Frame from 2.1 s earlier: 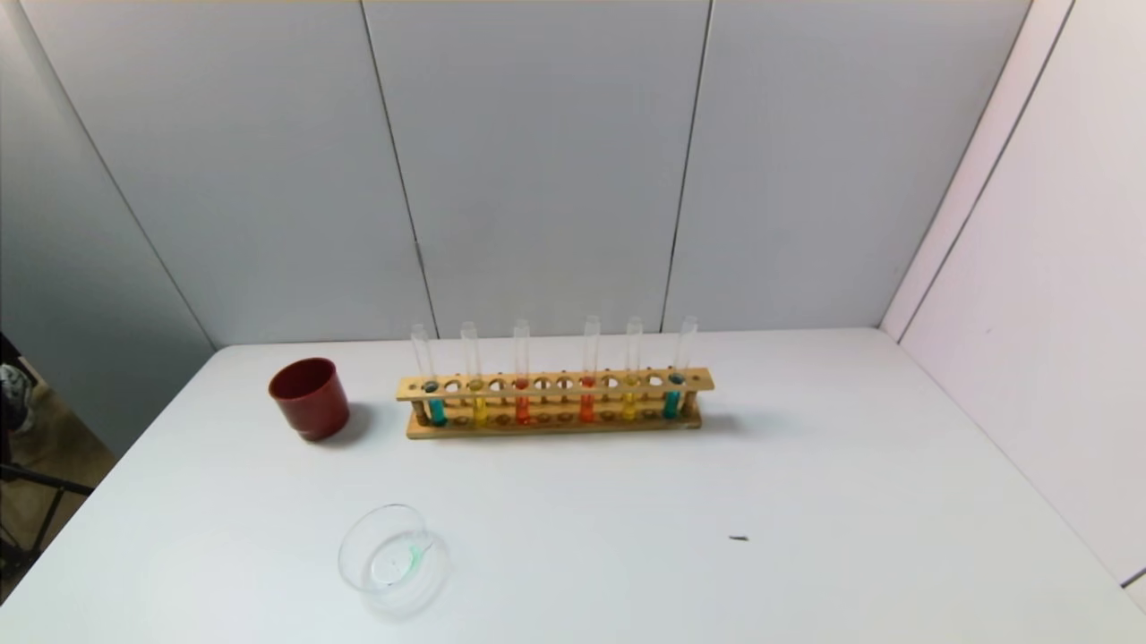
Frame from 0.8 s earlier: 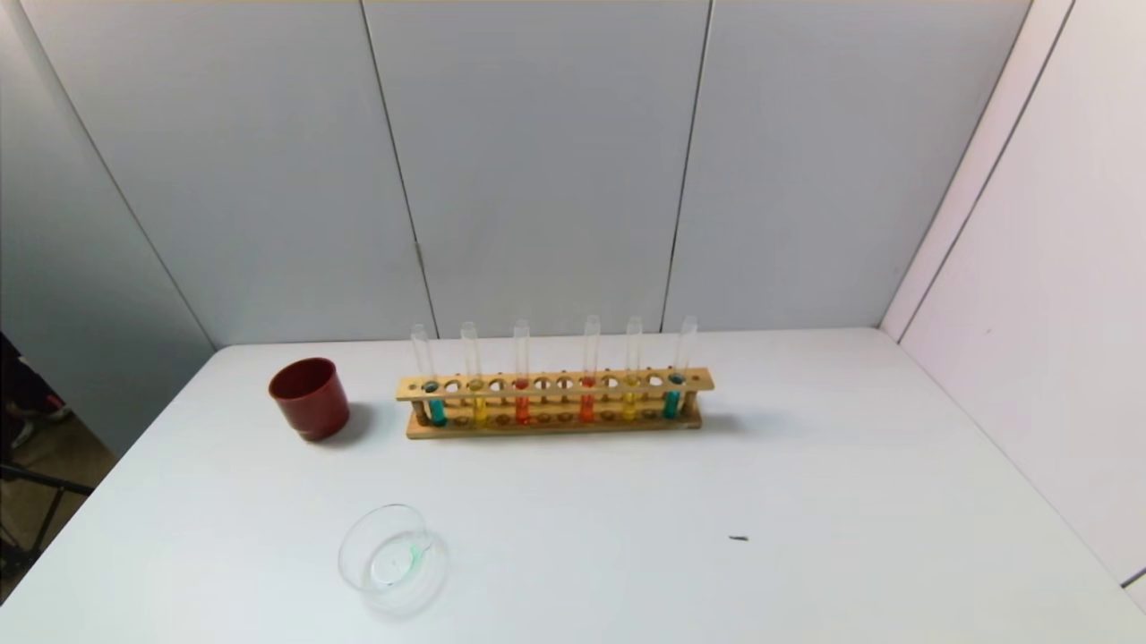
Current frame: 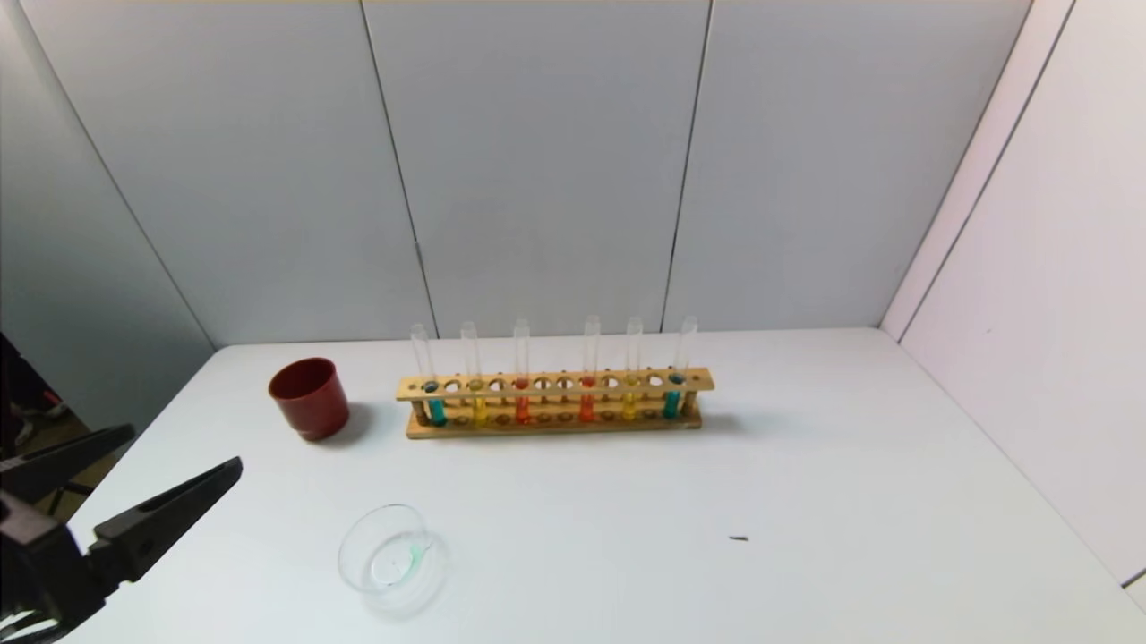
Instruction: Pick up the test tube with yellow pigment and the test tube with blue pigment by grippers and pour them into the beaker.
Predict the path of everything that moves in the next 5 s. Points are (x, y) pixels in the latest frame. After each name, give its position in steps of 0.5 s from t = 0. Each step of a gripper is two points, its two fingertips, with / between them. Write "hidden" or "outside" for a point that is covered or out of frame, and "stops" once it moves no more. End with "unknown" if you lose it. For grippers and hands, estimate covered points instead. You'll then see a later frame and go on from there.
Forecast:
robot's left gripper: (137, 445)/(233, 473) (250, 400)/(316, 414) (296, 383)/(344, 395) (352, 374)/(394, 389) (381, 360)/(420, 374) (392, 358)/(430, 371) (410, 348)/(448, 363) (416, 347)/(454, 362) (424, 350)/(444, 358) (431, 354)/(437, 356) (432, 347)/(439, 349)

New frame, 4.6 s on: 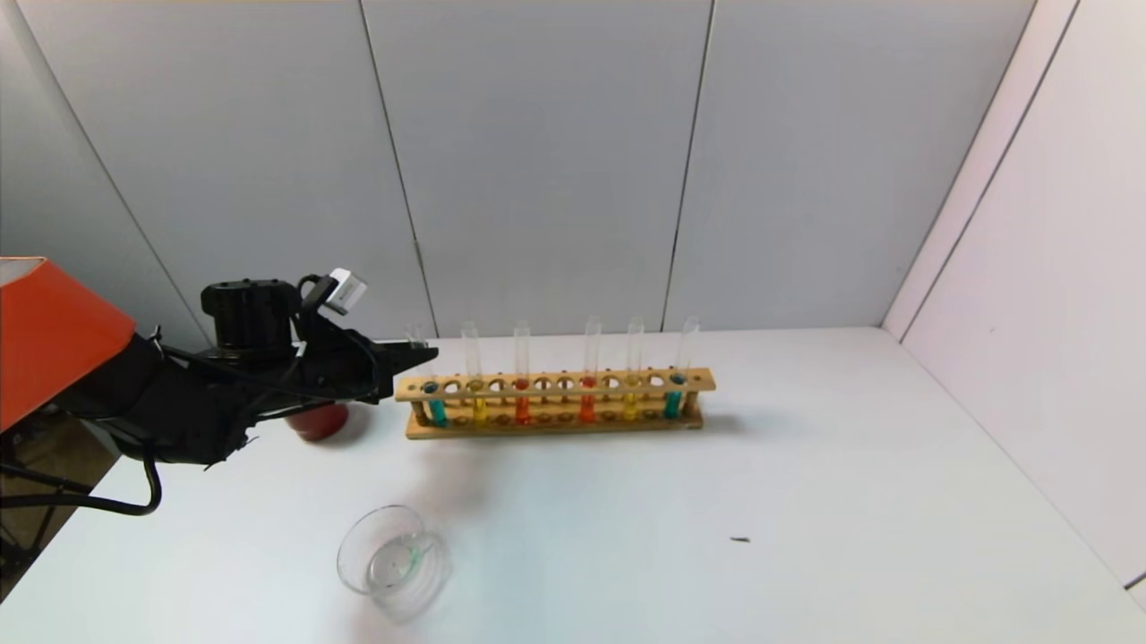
test tube with blue liquid: (426, 376) (426, 362) (424, 336) (422, 310) (396, 315) (357, 363) (316, 431) (277, 484) (258, 518) (277, 533) (296, 534)
robot's left gripper: (431, 354)/(437, 357) (433, 343)/(439, 345) (424, 314)/(431, 316) (415, 269)/(423, 271) (396, 258)/(405, 261) (367, 313)/(376, 318) (335, 386)/(344, 395) (307, 457)/(314, 470) (290, 476)/(297, 490) (323, 510)/(327, 526) (320, 507)/(323, 523)

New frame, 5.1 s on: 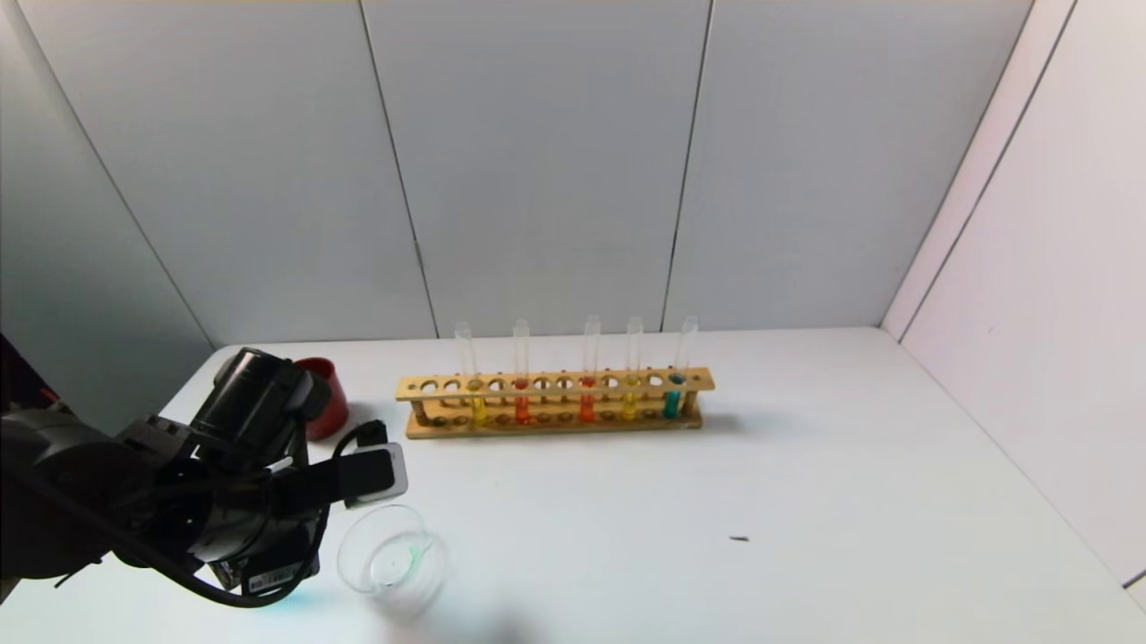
robot's left gripper: (321, 507)/(323, 523) (344, 520)/(344, 538) (337, 522)/(337, 540) (326, 522)/(325, 538) (326, 529)/(324, 545) (333, 519)/(330, 535) (335, 514)/(332, 530) stops

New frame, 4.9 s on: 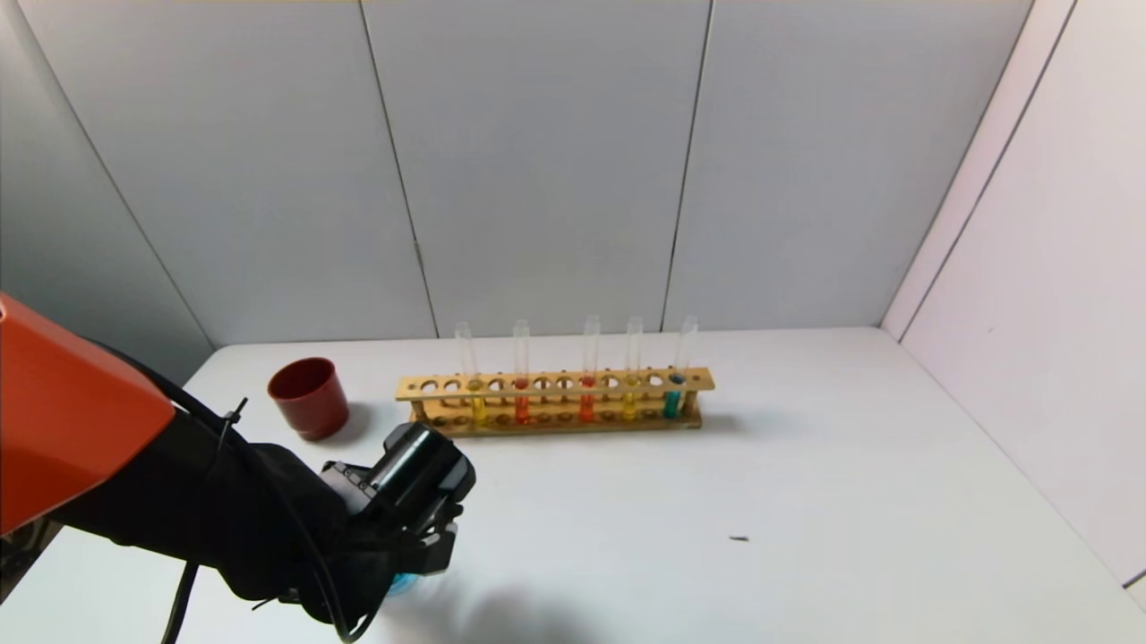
test tube with blue liquid: hidden hidden hidden hidden hidden hidden (312, 487) (300, 433) (287, 371) (284, 325) (298, 314)
robot's left gripper: (334, 508)/(329, 524) (340, 510)/(335, 526) (340, 511)/(334, 527) (338, 509)/(332, 525) (337, 508)/(332, 524) (350, 484)/(349, 500) (327, 459)/(330, 474) (323, 401)/(333, 413) (297, 333)/(310, 340) (283, 287)/(296, 290) (295, 276)/(308, 279)

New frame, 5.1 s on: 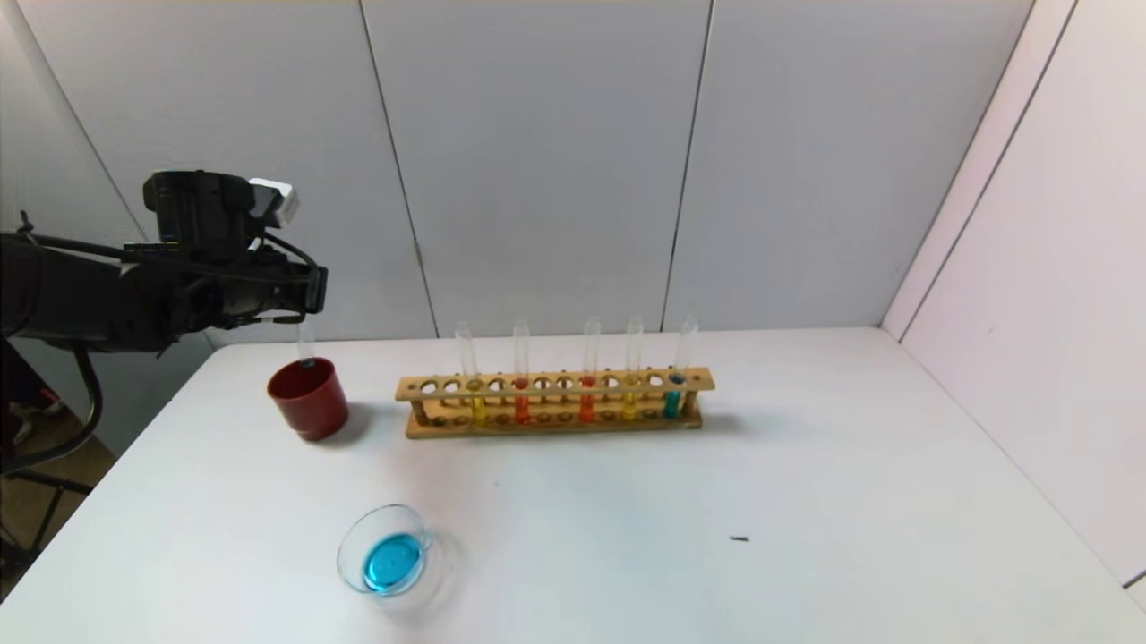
test tube with blue liquid: (303, 313) (305, 347) (308, 372) hidden hidden (324, 372) hidden hidden hidden (324, 372) (324, 372)
robot's left gripper: (300, 278)/(313, 280) (307, 311)/(319, 313) (305, 341)/(317, 343) (300, 350)/(320, 353) (269, 336)/(339, 347) (279, 319)/(360, 336) (329, 335)/(411, 345) (358, 348)/(441, 352) (394, 350)/(473, 355) (425, 344)/(501, 349) (426, 340)/(500, 343)

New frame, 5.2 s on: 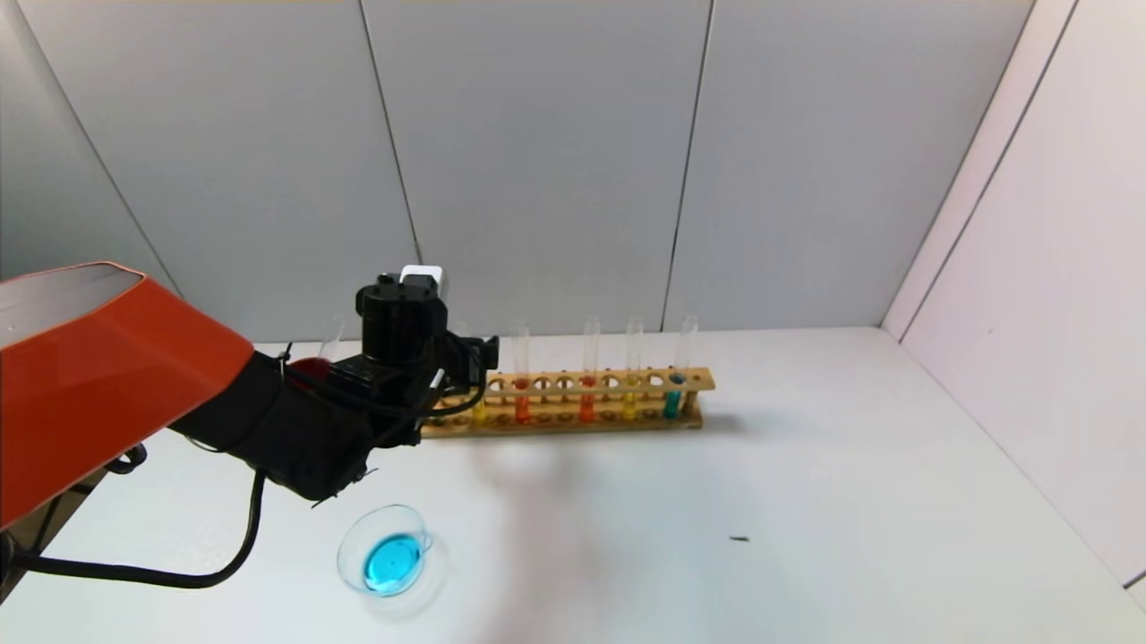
test tube with yellow liquid: (471, 376) (471, 376) (471, 376) (472, 374) (468, 350) (464, 326) (437, 313) (349, 335) (261, 356) (172, 385) (82, 429)
robot's left gripper: (423, 339)/(496, 342) (434, 341)/(493, 343) (465, 342)/(477, 343) (464, 339)/(476, 339) (459, 312)/(471, 313) (457, 292)/(469, 292) (456, 255)/(469, 256) (412, 237)/(426, 239) (298, 273)/(314, 277) (168, 322)/(188, 329) (135, 368)/(152, 380)

